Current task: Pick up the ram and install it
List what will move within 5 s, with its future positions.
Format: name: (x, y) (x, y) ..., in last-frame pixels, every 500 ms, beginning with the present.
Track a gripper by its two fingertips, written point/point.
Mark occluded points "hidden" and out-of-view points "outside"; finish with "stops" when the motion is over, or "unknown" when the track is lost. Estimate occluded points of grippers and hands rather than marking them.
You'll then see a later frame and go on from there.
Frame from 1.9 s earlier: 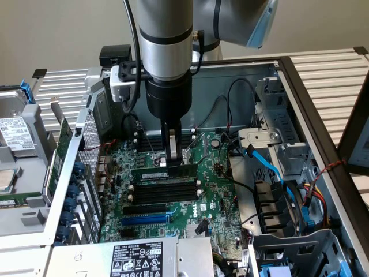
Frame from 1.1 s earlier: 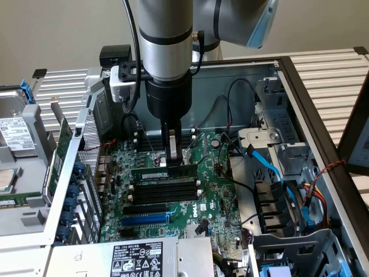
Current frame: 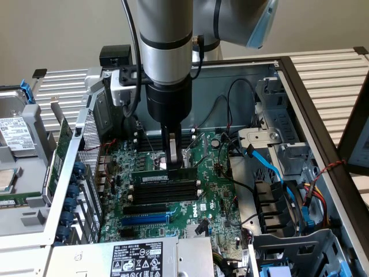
green RAM stick: (164, 176) (165, 178) (165, 179) (165, 181) (164, 182) stops
robot gripper: (174, 179)/(174, 176) (174, 181)/(174, 178) (174, 182)/(174, 179) (173, 184)/(173, 181) (173, 185)/(173, 182) stops

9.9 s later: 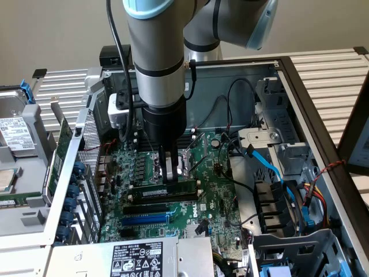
robot gripper: (172, 193)/(172, 190) (172, 193)/(172, 190) (172, 194)/(172, 191) (172, 194)/(172, 192) (171, 194)/(171, 190) (170, 193)/(170, 189) (170, 193)/(169, 188) (169, 192)/(168, 187) (168, 191)/(168, 187) stops

